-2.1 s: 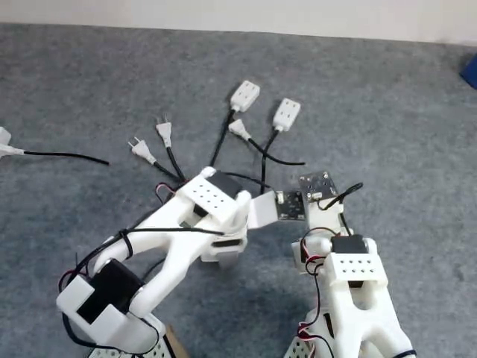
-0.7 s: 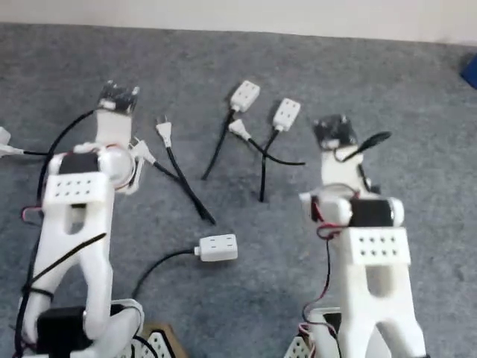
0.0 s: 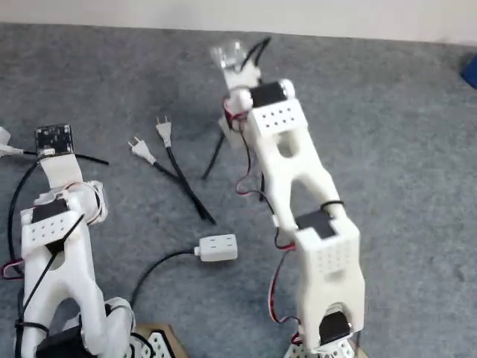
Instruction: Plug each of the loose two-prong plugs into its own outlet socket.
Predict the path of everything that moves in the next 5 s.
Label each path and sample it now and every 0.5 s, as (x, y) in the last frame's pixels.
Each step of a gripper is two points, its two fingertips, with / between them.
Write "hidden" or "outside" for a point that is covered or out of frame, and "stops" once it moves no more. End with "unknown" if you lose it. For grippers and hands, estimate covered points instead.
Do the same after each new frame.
left gripper: (94, 204)/(83, 206) (93, 205)/(83, 207) (93, 205)/(83, 207) (93, 205)/(83, 207) (93, 205)/(83, 207) (94, 206)/(84, 207) (98, 207)/(87, 208) (98, 207)/(87, 208) (97, 203)/(87, 204) (102, 186)/(90, 186) (138, 181)/(117, 178)
right gripper: (234, 119)/(251, 113) (231, 139)/(250, 127) (230, 138)/(247, 126) (227, 136)/(241, 128) (226, 133)/(239, 128) (226, 134)/(238, 129) (225, 134)/(239, 131) (227, 133)/(240, 131) (227, 132)/(240, 129) (225, 145)/(237, 137) (232, 203)/(242, 193)

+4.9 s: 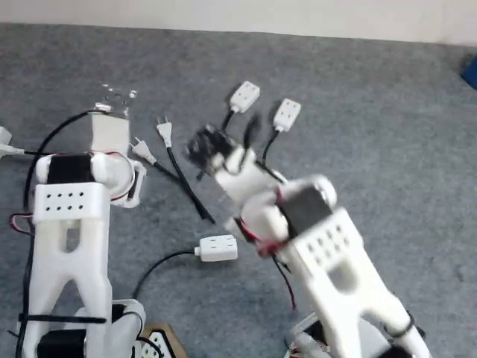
white two-prong plug with black cord: hidden (233, 204) (221, 215) hidden hidden (212, 261) (212, 262) hidden hidden hidden hidden
left gripper: (130, 176)/(115, 175) (173, 202)/(126, 194) (197, 211)/(135, 201) (200, 214)/(138, 204) (197, 219)/(138, 209) (199, 216)/(139, 208) (186, 202)/(126, 200) (180, 196)/(121, 197) stops
right gripper: (233, 201)/(243, 192) (228, 207)/(238, 198) (216, 219)/(225, 210) (203, 226)/(213, 216) (194, 227)/(205, 215) (196, 234)/(216, 213) (206, 251)/(227, 231) (209, 266)/(227, 248) (208, 271)/(224, 255) stops

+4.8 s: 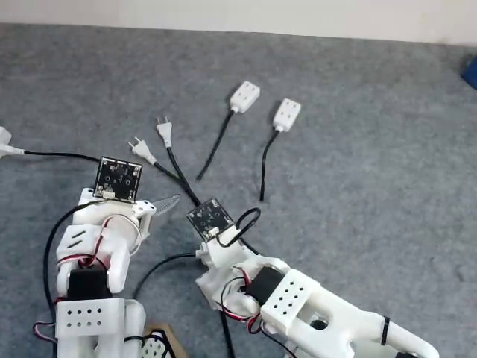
left gripper: (180, 196)/(121, 197) (180, 196)/(121, 197) (180, 196)/(121, 197) (173, 195)/(106, 195) (178, 195)/(107, 189) (189, 194)/(122, 182) (187, 195)/(121, 183) (186, 200)/(123, 188) (206, 225)/(150, 206) (198, 223)/(145, 207) (182, 214)/(129, 204)
right gripper: (209, 271)/(221, 258) (211, 269)/(222, 259) (253, 203)/(266, 196) (221, 196)/(233, 187) (203, 196)/(213, 185) (199, 209)/(208, 198) (186, 220)/(194, 209) (184, 218)/(193, 205) (210, 197)/(224, 183) (231, 199)/(247, 186) (249, 209)/(266, 196)

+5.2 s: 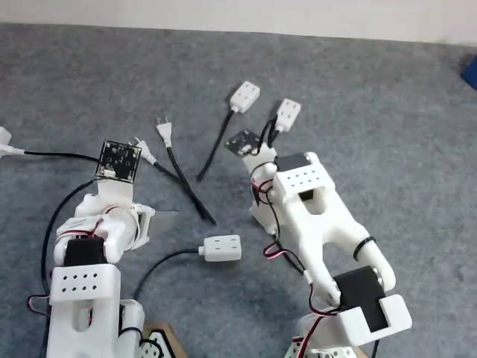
left gripper: (179, 212)/(126, 203) (179, 212)/(126, 203) (179, 212)/(126, 203) (179, 215)/(127, 205) (180, 216)/(127, 206) (179, 213)/(126, 203) (179, 203)/(124, 194) (188, 204)/(134, 192) (198, 205)/(144, 191) (205, 206)/(150, 191) (205, 208)/(152, 192)
right gripper: (253, 213)/(270, 199) (244, 223)/(260, 209) (248, 222)/(261, 211) (248, 222)/(260, 212) (247, 223)/(257, 213) (246, 221)/(256, 211) (236, 212)/(247, 203) (224, 216)/(234, 206) (213, 220)/(222, 209) (206, 222)/(214, 211) (205, 221)/(214, 210)

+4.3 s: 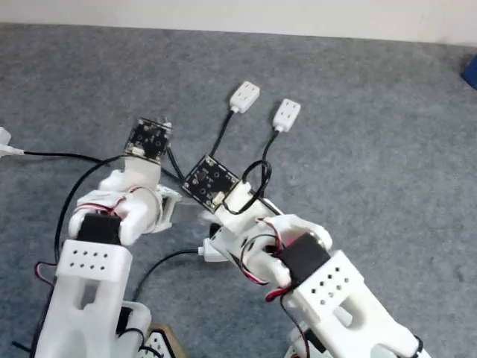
left gripper: (204, 205)/(150, 190) (205, 207)/(151, 192) (206, 209)/(152, 193) (207, 212)/(154, 195) (199, 210)/(146, 197) (191, 206)/(136, 197) (191, 207)/(136, 197) (191, 207)/(136, 197) (182, 202)/(127, 196) (172, 195)/(116, 196) (161, 189)/(104, 195)
right gripper: (206, 222)/(214, 211) (205, 221)/(214, 210) (205, 221)/(213, 209) (204, 220)/(213, 209) (213, 223)/(222, 213) (218, 221)/(228, 211) (226, 229)/(225, 216) (230, 237)/(224, 225) (231, 240)/(225, 228) (233, 242)/(227, 230) (234, 244)/(228, 232)

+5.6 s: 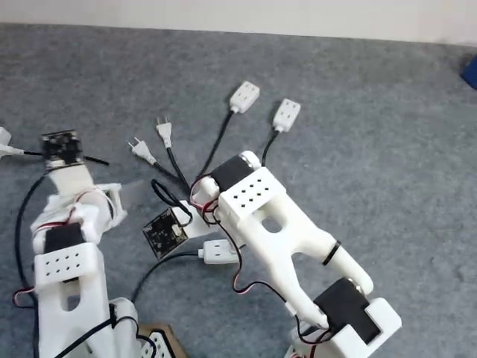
white two-prong plug with black cord: hidden hidden hidden (232, 254) (233, 252) (234, 239) (235, 222) hidden hidden hidden (212, 175)
white outlet socket with curved black cord: (221, 251) (219, 254) (219, 255) (217, 257) (217, 257) (219, 250) (220, 240) (220, 240) (221, 233) (213, 203) (201, 193)
left gripper: (146, 181)/(89, 193) (134, 175)/(79, 194) (132, 174)/(77, 194) (132, 174)/(77, 194) (148, 179)/(90, 191) (177, 208)/(123, 200) (210, 261)/(175, 223) (219, 282)/(207, 234) (208, 255)/(204, 227) (174, 211)/(165, 196) (69, 173)/(58, 163)
right gripper: (233, 245)/(227, 233) (233, 250)/(228, 238) (233, 256)/(229, 244) (230, 258)/(226, 236) (238, 192)/(250, 168) (276, 153)/(299, 133) (320, 188)/(341, 177) (318, 218)/(332, 215) stops

